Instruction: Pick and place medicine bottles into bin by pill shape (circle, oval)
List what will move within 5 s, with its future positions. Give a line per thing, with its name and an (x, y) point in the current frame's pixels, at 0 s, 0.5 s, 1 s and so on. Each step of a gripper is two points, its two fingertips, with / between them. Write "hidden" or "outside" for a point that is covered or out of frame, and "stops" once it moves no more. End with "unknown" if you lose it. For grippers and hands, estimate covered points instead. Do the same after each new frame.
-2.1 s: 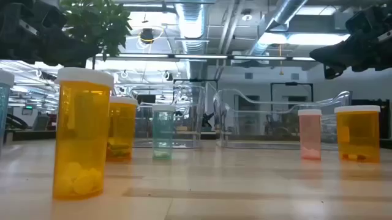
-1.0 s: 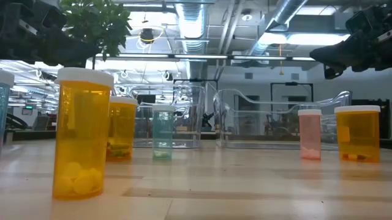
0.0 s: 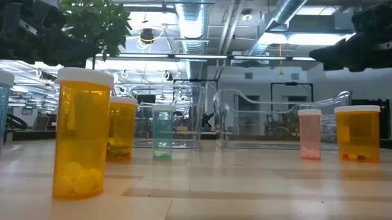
robot's left gripper: (98, 54)/(98, 54) (98, 54)/(98, 54) (99, 54)/(99, 54) (96, 17)/(91, 10) outside outside outside outside outside stops
robot's right gripper: (311, 59)/(309, 59) (311, 55)/(309, 57) (311, 53)/(309, 56) (314, 18)/(308, 27) outside/(309, 19) (344, 16)/(334, 37) (382, 32)/(362, 53) (380, 72)/(355, 82) (363, 106)/(340, 109) (365, 104)/(340, 109) (369, 110)/(343, 113)

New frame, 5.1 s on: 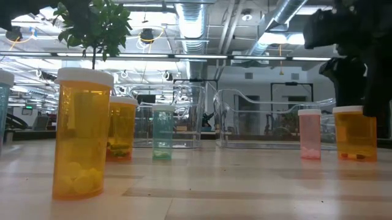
wide orange pill bottle: (356, 134) (355, 133) (350, 121) (330, 59) (281, 49) (250, 79) (245, 111) (242, 129) stops
robot's right gripper: (369, 118)/(343, 118) (366, 119)/(343, 119) (362, 118)/(343, 119) (359, 52)/(340, 62) (273, 30)/(271, 38) (243, 90)/(242, 94) (242, 115)/(241, 116) (242, 124)/(242, 124) (248, 115)/(247, 116) (287, 40)/(284, 54) (318, 53)/(307, 68)

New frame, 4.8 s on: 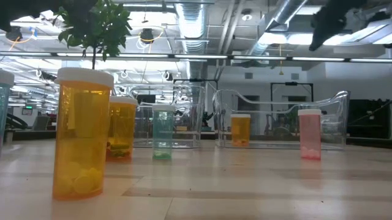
pink pill bottle: (310, 134) (310, 134) (310, 134) (310, 134) (310, 134) (310, 134) (310, 134) (310, 134) (307, 130) (273, 85) (219, 50)
robot's right gripper: (319, 33)/(311, 50) (304, 79)/(292, 88) (306, 70)/(292, 82) (308, 108)/(293, 109) (309, 112)/(293, 114) (310, 113)/(295, 115) (313, 127)/(299, 127) (312, 127)/(301, 127) (309, 127)/(302, 127) (280, 81)/(274, 84) (213, 29)/(213, 32)

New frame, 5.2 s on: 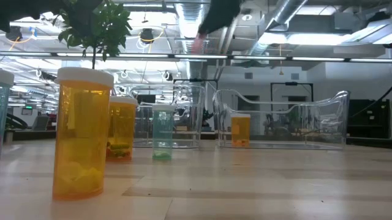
pink pill bottle: (198, 45) (170, 85) (161, 109) (161, 122) (162, 126) stops
robot's left gripper: outside (104, 1)/outside (103, 1)/outside (103, 1)/outside (103, 0)/outside (103, 1)/outside outside outside (107, 6)/outside stops
robot's right gripper: (198, 34)/(199, 37) (168, 77)/(170, 78) (153, 106)/(156, 106) (157, 124)/(160, 123) (156, 123)/(160, 123) (156, 119)/(161, 119) (204, 66)/(205, 73) (317, 14)/(314, 28) outside/(376, 47) outside/(354, 60) outside/(389, 37)

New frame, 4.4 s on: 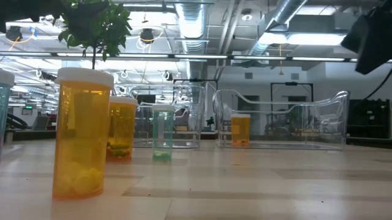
robot's right gripper: outside/(361, 68) outside/(378, 39) outside outside outside outside outside outside outside outside outside

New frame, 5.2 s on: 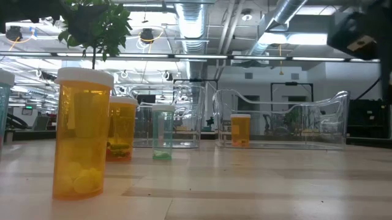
slim orange pill bottle: hidden hidden hidden (270, 110) (269, 117) (268, 123) (267, 128) (267, 129) stops
robot's right gripper: outside (307, 28)/(297, 34) (264, 60)/(262, 61) (268, 108)/(267, 108) (266, 126)/(264, 124) (264, 127)/(263, 126) (264, 128)/(263, 126) (262, 128)/(261, 127) (263, 130)/(262, 129) (263, 131)/(262, 129) (258, 125)/(257, 123)

